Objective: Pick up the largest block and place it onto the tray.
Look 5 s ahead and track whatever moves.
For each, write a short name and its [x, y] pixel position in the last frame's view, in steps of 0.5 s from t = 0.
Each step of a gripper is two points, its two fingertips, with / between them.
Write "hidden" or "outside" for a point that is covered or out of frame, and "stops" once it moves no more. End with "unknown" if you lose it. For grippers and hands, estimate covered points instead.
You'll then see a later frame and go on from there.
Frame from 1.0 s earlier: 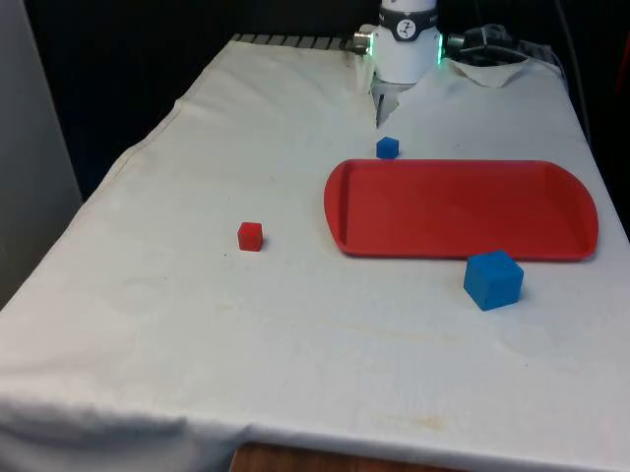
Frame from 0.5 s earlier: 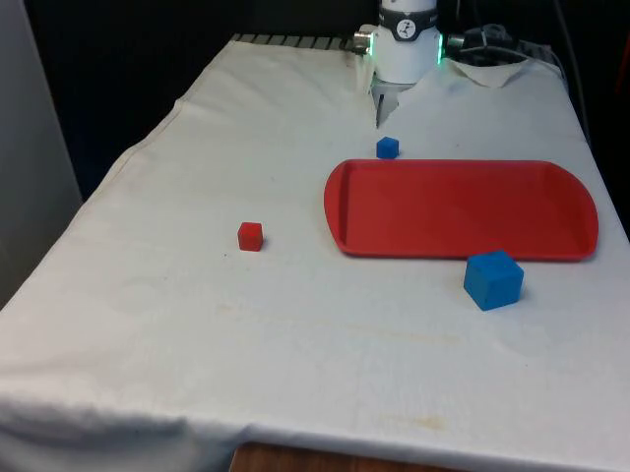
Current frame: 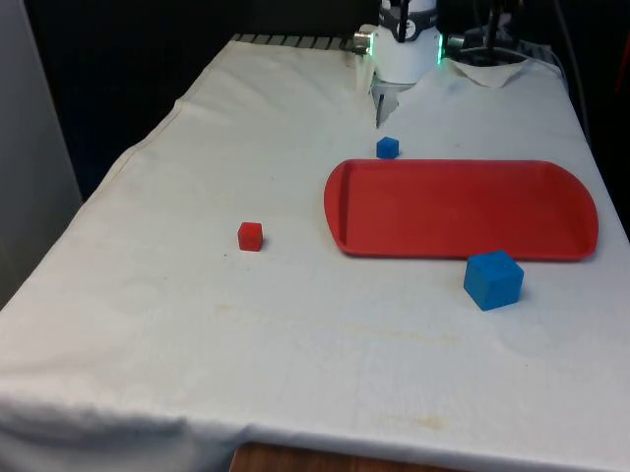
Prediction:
black two-finger gripper: [401, 41]/[488, 50] [411, 76]/[501, 84] [425, 113]/[513, 120] [453, 139]/[541, 143] [477, 167]/[563, 169] [477, 194]/[559, 191] [475, 225]/[552, 219] [473, 255]/[545, 246] [463, 277]/[530, 264] [464, 287]/[523, 274] [476, 286]/[518, 269]

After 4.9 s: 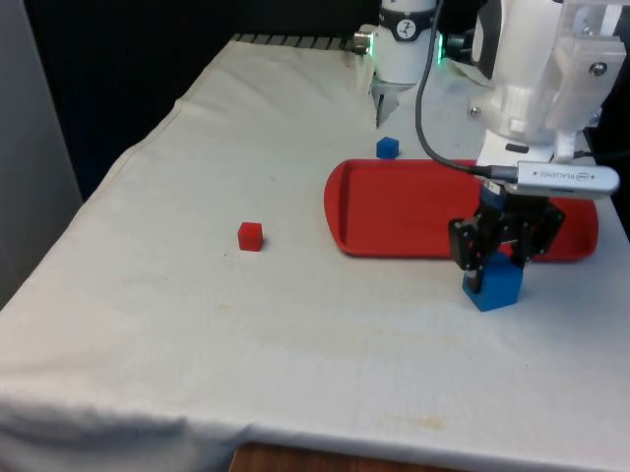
large blue block: [493, 281] [500, 253] [503, 219] [498, 196] [482, 189] [463, 186] [439, 193] [433, 200] stops
black two-finger gripper: [474, 291]/[517, 274] [480, 264]/[523, 246] [483, 229]/[526, 211] [478, 206]/[520, 188] [462, 198]/[502, 181] [444, 194]/[482, 178] [421, 199]/[457, 184] [414, 206]/[451, 191] [406, 204]/[459, 194] [410, 181]/[469, 171] [417, 153]/[478, 142]

